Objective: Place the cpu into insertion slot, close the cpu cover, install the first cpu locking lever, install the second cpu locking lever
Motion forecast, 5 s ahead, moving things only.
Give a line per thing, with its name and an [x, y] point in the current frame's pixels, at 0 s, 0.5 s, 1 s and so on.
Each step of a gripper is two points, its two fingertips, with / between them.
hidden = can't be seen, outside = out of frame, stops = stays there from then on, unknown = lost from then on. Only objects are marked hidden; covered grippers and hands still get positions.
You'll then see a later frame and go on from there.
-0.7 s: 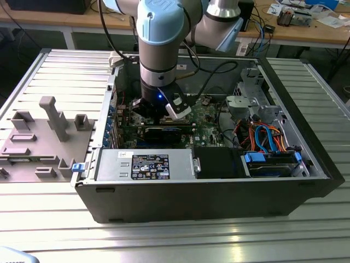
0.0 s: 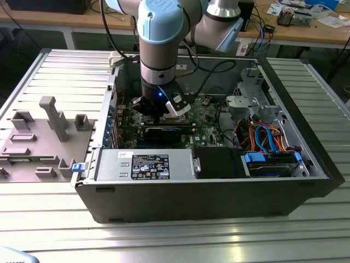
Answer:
metal cpu locking lever: [157, 120] [157, 120] [157, 120] [157, 120] [158, 120] [160, 119] [163, 119] [165, 118] [167, 119] stops
gripper: [157, 121]/[157, 121] [157, 121]/[157, 121] [157, 121]/[156, 121] [157, 121]/[156, 121] [157, 121]/[157, 121] [160, 121]/[160, 121] [164, 121]/[164, 121] [168, 120]/[168, 120] [171, 119]/[171, 119] [173, 118]/[173, 118] [175, 117]/[175, 117]

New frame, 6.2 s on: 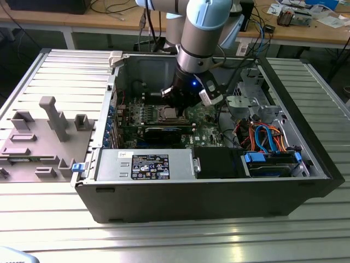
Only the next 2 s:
gripper: [179, 115]/[179, 115] [180, 112]/[180, 112] [180, 110]/[179, 110] [178, 109]/[178, 109] [176, 108]/[176, 108]

